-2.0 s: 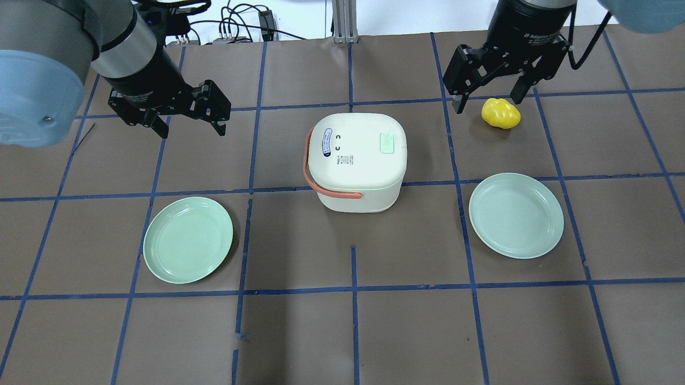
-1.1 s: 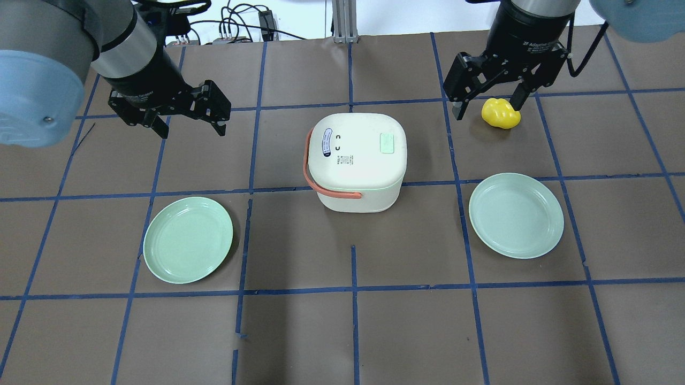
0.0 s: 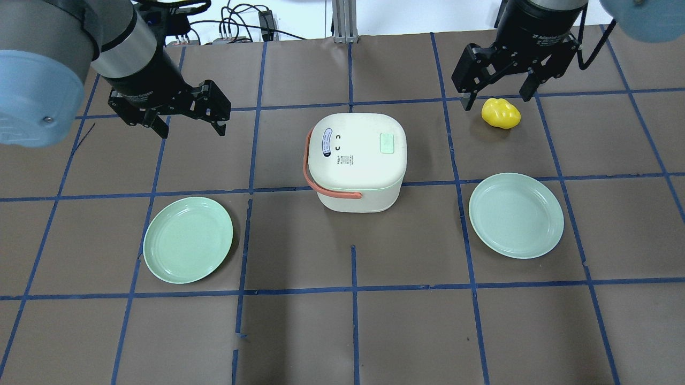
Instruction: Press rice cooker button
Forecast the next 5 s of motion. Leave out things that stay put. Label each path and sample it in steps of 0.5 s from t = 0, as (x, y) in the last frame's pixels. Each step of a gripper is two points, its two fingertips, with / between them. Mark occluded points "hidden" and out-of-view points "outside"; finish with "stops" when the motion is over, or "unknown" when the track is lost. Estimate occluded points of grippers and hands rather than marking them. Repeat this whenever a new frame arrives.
robot's right gripper: (466, 106)/(521, 98) (467, 106)/(521, 98) (466, 103)/(520, 96) (461, 92)/(518, 86) (422, 82)/(478, 79) (388, 109)/(400, 110) (388, 123)/(388, 123) (394, 129)/(394, 129) (394, 134)/(394, 134) (391, 132)/(392, 132) (387, 135)/(387, 135)

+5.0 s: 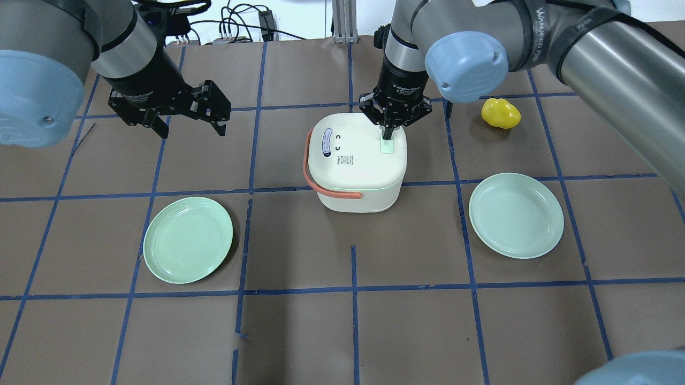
white rice cooker lid: (358, 151) (358, 151) (358, 151) (358, 151) (358, 151) (358, 151) (358, 151) (356, 148) (354, 143) (352, 138) (313, 124)
robot's right gripper: (387, 135)/(387, 135) (386, 136)/(386, 136) (386, 137)/(386, 137) (386, 136)/(387, 136) (389, 132)/(389, 132) (390, 135)/(390, 135) (390, 135)/(390, 135) (389, 137)/(390, 137) (390, 139)/(390, 139) (386, 127)/(386, 127) (381, 87)/(398, 87)

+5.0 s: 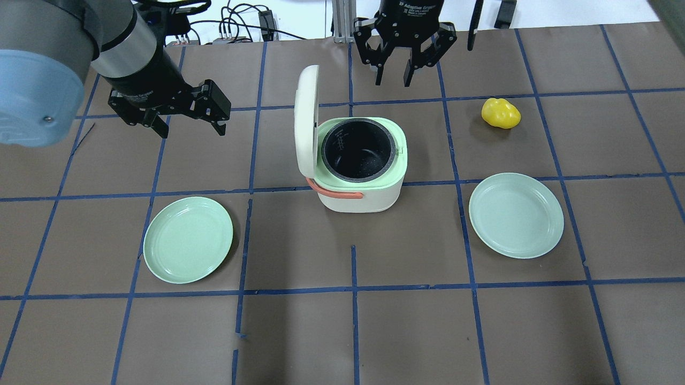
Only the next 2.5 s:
robot's right gripper: (382, 83)/(402, 84) (418, 55)/(475, 56) (472, 107)/(529, 101) (493, 127)/(551, 121) (488, 116)/(546, 110) (475, 114)/(532, 106)

